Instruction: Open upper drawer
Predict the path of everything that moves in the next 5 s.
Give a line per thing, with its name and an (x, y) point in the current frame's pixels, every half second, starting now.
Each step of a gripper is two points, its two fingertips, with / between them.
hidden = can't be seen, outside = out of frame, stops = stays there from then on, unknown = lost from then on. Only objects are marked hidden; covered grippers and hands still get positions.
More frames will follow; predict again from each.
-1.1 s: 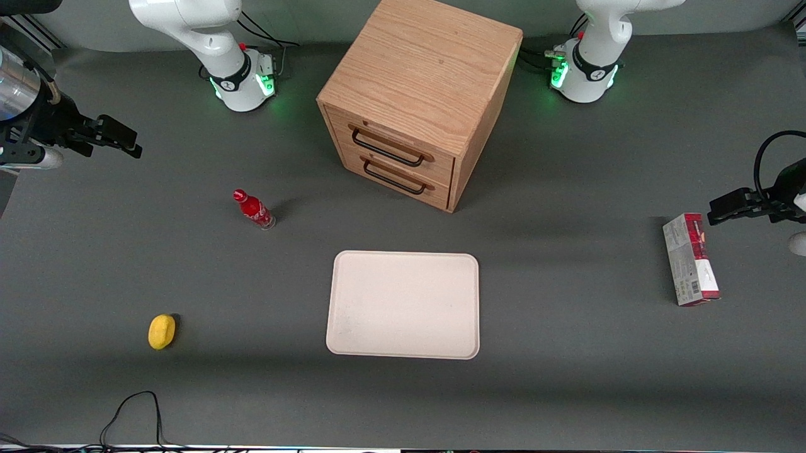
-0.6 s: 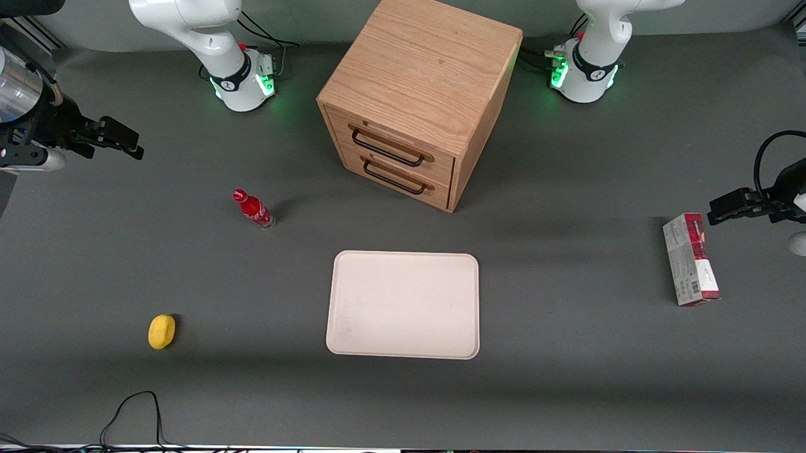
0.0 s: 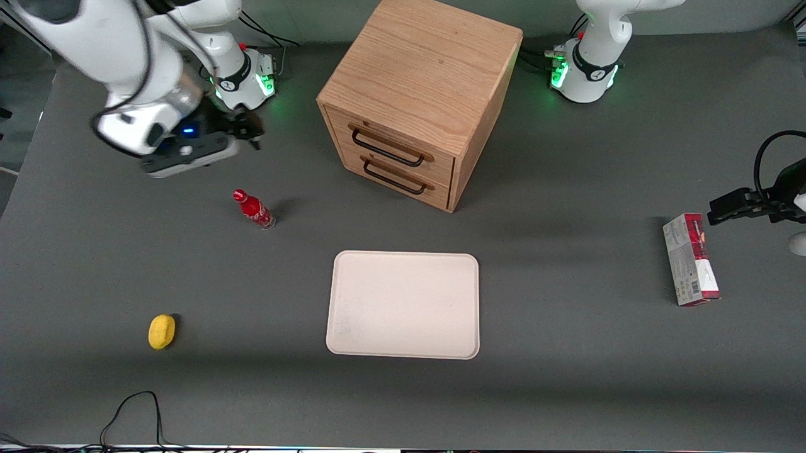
wooden upper drawer with black handle: (413, 103) (413, 103) (413, 103) (413, 103) (413, 103) (405, 117) (385, 155) (373, 176) (370, 183) (366, 190) (364, 194)
gripper: (208, 162)/(255, 147) (305, 154)/(337, 120) (348, 162)/(368, 124) (364, 179)/(382, 144) (370, 184)/(387, 150) (361, 203)/(378, 168) (331, 252)/(348, 216) (309, 278)/(329, 242) (286, 296)/(309, 258) (213, 297)/(255, 265) (148, 212)/(197, 201)

